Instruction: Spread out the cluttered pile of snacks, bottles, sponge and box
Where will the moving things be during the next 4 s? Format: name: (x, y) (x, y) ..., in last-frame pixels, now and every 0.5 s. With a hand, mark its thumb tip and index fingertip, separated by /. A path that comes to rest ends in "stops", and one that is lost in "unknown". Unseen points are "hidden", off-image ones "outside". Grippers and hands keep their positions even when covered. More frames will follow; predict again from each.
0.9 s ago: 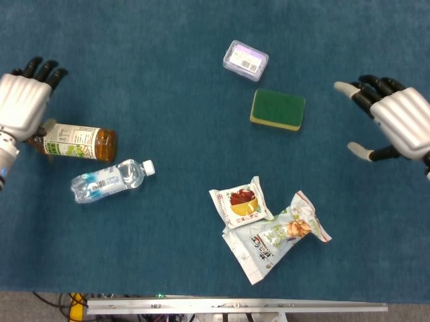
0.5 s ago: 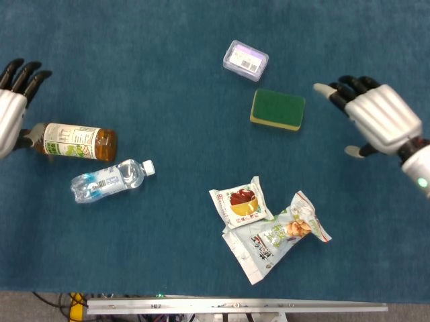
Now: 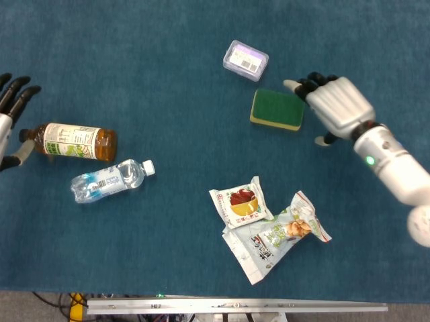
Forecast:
green and yellow sponge: (277, 109) (277, 109) (271, 104) (253, 93) (244, 89) (245, 91) stops
left robot hand: (32, 142)/(39, 89) (19, 152)/(25, 97) (16, 155)/(21, 101) (13, 159)/(19, 105) (10, 163)/(15, 108) (8, 155)/(12, 101) (6, 148)/(7, 94) outside outside
right robot hand: (317, 140)/(285, 82) (298, 134)/(270, 78) (282, 121)/(259, 75) (264, 110)/(244, 64) (254, 105)/(234, 58) (300, 100)/(282, 47) (377, 109)/(367, 49) (427, 130)/(424, 67) outside

